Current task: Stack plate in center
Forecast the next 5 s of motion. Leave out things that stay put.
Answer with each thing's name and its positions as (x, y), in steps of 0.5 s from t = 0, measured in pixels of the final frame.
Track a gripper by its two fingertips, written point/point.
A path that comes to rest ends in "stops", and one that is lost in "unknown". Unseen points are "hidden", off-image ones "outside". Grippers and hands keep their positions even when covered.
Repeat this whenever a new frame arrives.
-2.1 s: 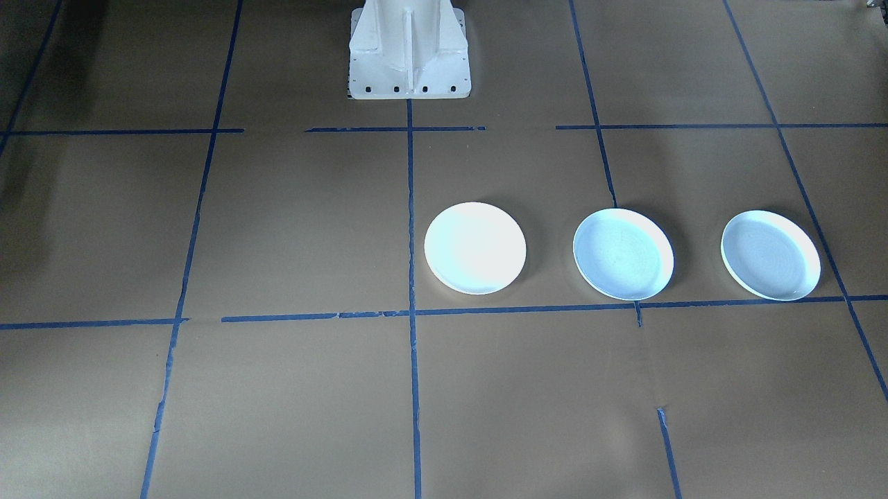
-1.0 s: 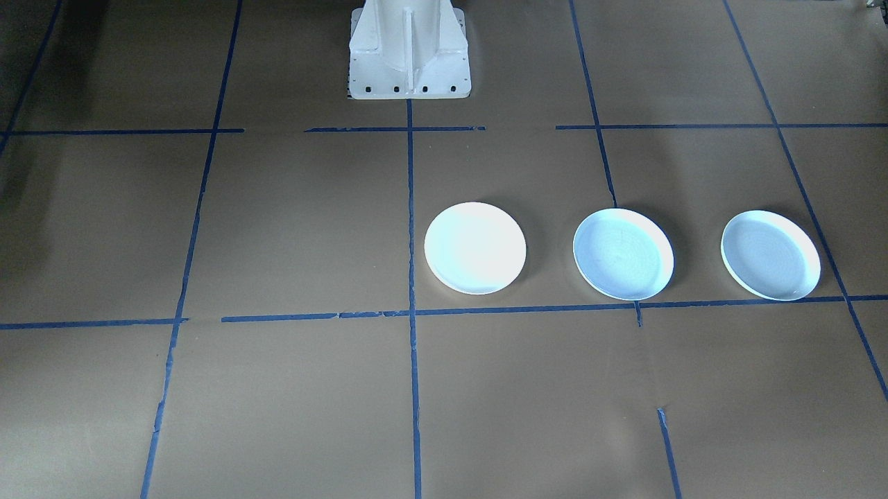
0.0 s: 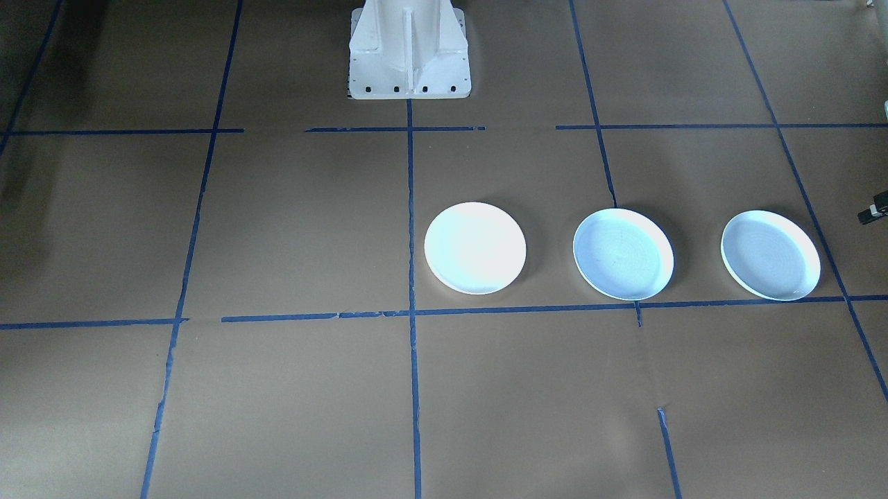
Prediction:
pale blue plate: (770, 255) (770, 255) (770, 255) (770, 255) (770, 255) (766, 252) (754, 242) (741, 234) (716, 244) (683, 248) (650, 253)
black robot gripper: (859, 215)/(863, 223) (833, 228)/(836, 237) (813, 240)/(816, 249) (805, 247)/(808, 255) (803, 249)/(806, 257) (800, 248)/(802, 255) (792, 239)/(795, 246) (782, 233)/(785, 240) (757, 245)/(760, 252) (724, 248)/(727, 255) (692, 250)/(694, 257)

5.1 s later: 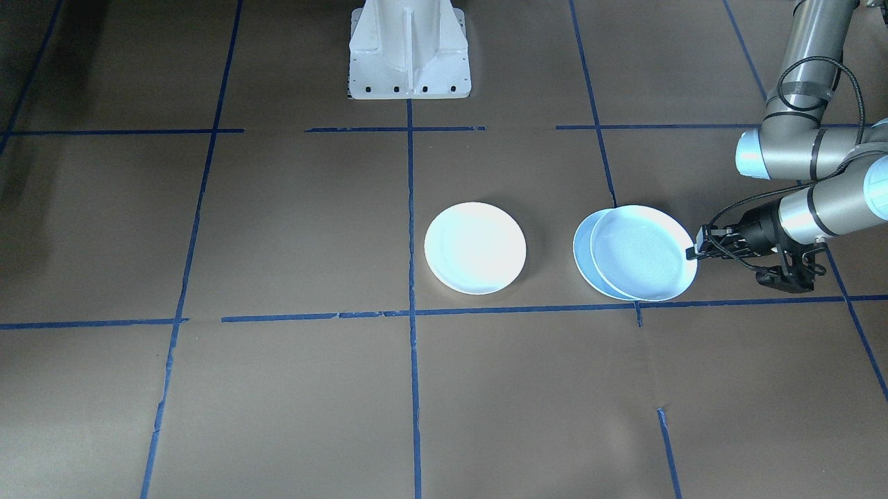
pale blue plate: (644, 254) (635, 254) (626, 254) stops
white plate: (475, 248) (475, 248) (475, 248) (475, 248) (475, 248) (475, 248) (475, 248) (473, 247) (471, 247) (470, 246) (504, 245)
black robot gripper: (685, 251)/(688, 258) (677, 252)/(680, 259) (668, 252)/(672, 260) (645, 252)/(649, 261) (618, 251)/(622, 261) (571, 245)/(575, 255) (521, 238)/(525, 248) (506, 236)/(510, 245) (509, 237)/(512, 245) (512, 238)/(515, 245) (548, 238)/(550, 245)

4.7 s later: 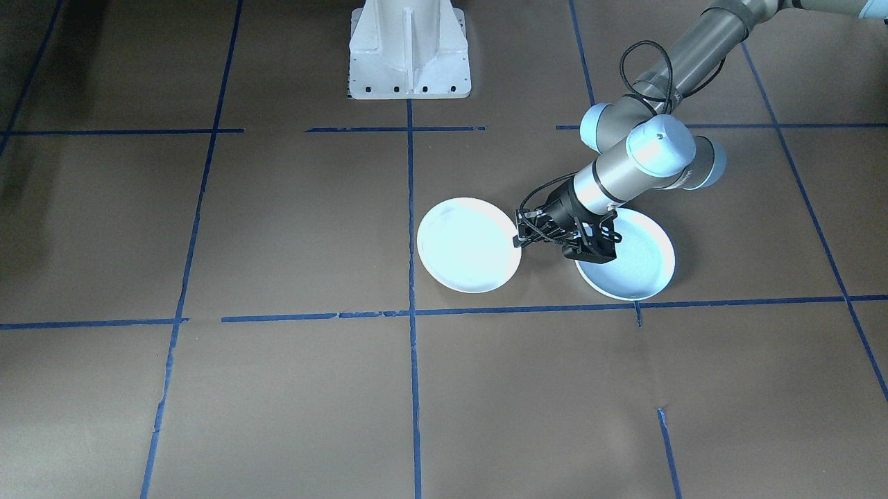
white plate: (469, 245) (523, 245) (578, 244) (621, 244) (627, 246) (634, 248) (633, 250) (629, 252) stops
black robot gripper: (513, 238)/(516, 245) (567, 237)/(570, 244) (621, 236)/(624, 243) (663, 236)/(666, 243) (670, 237)/(673, 244) (677, 238)/(680, 245) (677, 239)/(681, 248) (677, 240)/(682, 251) (687, 238)/(692, 249) outside outside

